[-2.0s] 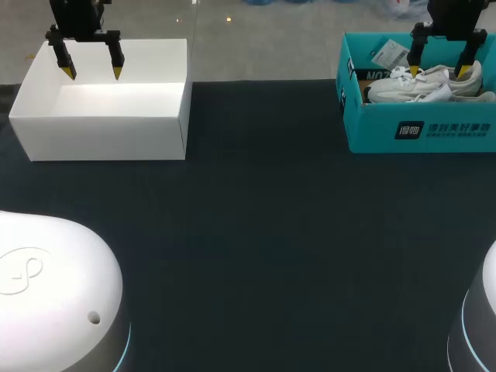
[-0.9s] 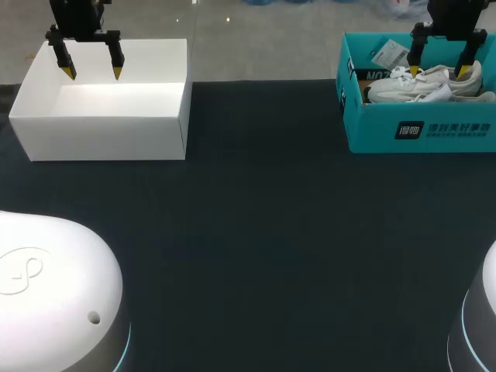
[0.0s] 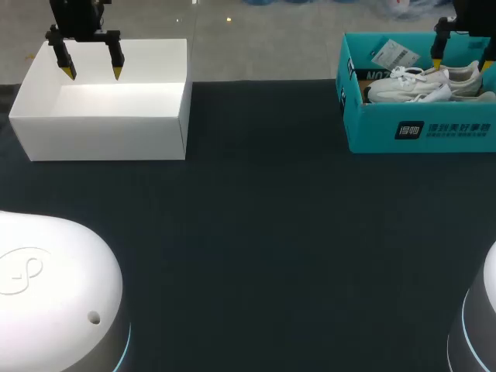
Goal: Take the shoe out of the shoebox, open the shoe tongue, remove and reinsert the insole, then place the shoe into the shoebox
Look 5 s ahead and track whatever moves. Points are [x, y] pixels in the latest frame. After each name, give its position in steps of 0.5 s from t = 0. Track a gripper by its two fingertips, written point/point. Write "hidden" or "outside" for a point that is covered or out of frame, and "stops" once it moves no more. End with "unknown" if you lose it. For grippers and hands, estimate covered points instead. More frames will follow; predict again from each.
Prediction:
white sneaker: [434, 114] [434, 114] [434, 114] [434, 114] [434, 114] [434, 114] [434, 114] [434, 114] [434, 114] [436, 107] [443, 94]
robot's right gripper: [439, 70]/[478, 71] [459, 73]/outside [458, 90]/outside [458, 90]/outside [458, 90]/outside [472, 85]/outside [475, 92]/outside [473, 106]/outside [482, 112]/[494, 111] [491, 107]/[494, 106] outside

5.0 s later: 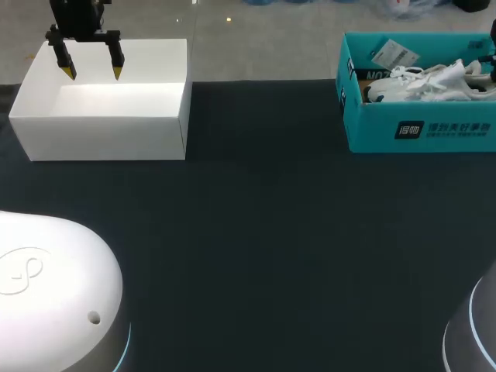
white sneaker: [443, 94] [453, 70] [454, 61] [457, 62] [456, 65] [444, 86] [410, 156] [389, 193] [372, 222] [337, 244] [303, 256]
robot's right gripper: outside outside outside outside outside outside [476, 127]/[481, 125] [438, 182]/[443, 180] [439, 183]/[443, 180] [405, 200]/[410, 198] [370, 215]/[375, 213]

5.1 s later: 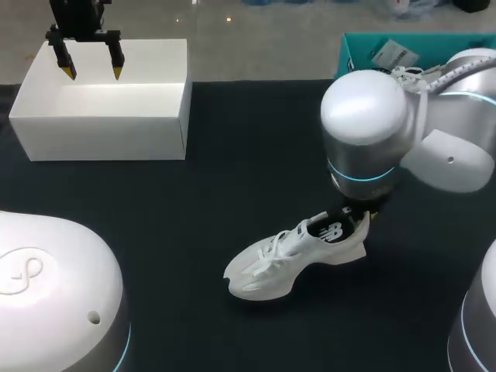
white sneaker: [296, 257] [283, 265] [279, 265] stops
robot's right gripper: [364, 218]/[368, 216] [345, 229]/[349, 227] [333, 229]/[355, 217] [351, 220]/[381, 193] [378, 224]/[390, 197] [416, 221]/[406, 191] [418, 224]/[409, 187] [427, 223]/[423, 185] [448, 240]/[445, 201] [458, 247]/[451, 208] [459, 249]/[450, 210]

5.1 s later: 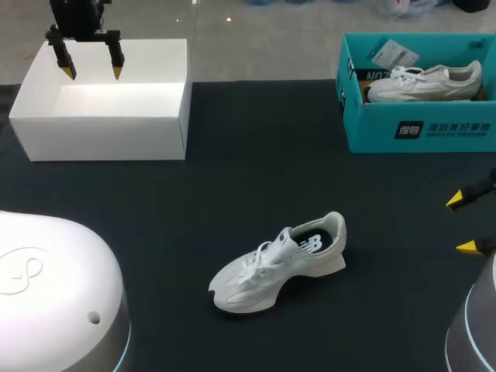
white sneaker: [279, 264] [279, 264] [279, 264] [279, 264] [279, 264] [279, 264] [279, 264] [278, 264] [283, 261] [290, 259] [301, 261]
robot's right gripper: [459, 248]/[450, 210] [459, 249]/[450, 211] [419, 257]/[408, 219] [382, 253]/[368, 218] [361, 246]/[347, 214] [351, 253]/[333, 223] [343, 260]/[325, 230] [331, 266]/[314, 236] [325, 269]/[313, 241] [342, 265]/[334, 237] [349, 274]/[346, 244]

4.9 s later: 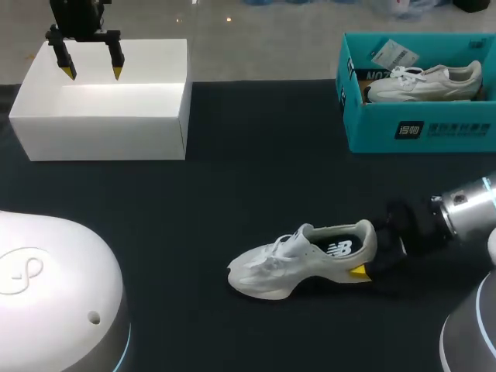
robot's left gripper: [77, 78]/[116, 78] [77, 78]/[116, 78] [77, 78]/[116, 78] [77, 78]/[116, 78] [77, 78]/[116, 78] [77, 78]/[116, 78] [99, 88]/[139, 85] [150, 126]/[191, 123] [191, 160]/[232, 156] [208, 172]/[249, 170] [230, 179]/[272, 180]
robot's right gripper: [350, 273]/[346, 243] [349, 280]/[347, 249] [350, 285]/[350, 254] stops

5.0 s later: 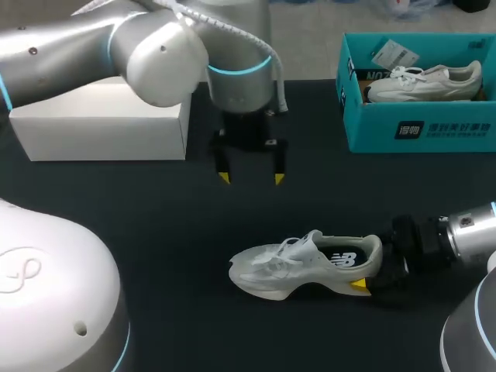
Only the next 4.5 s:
robot's left gripper: [230, 179]/[272, 180] [268, 206]/[313, 211] [278, 230]/[324, 236] [292, 238]/[305, 239] [253, 241]/[255, 241] [238, 244]/[244, 243] [236, 221]/[271, 226] [258, 197]/[289, 217] [289, 191]/[300, 213] [316, 208]/[317, 209]

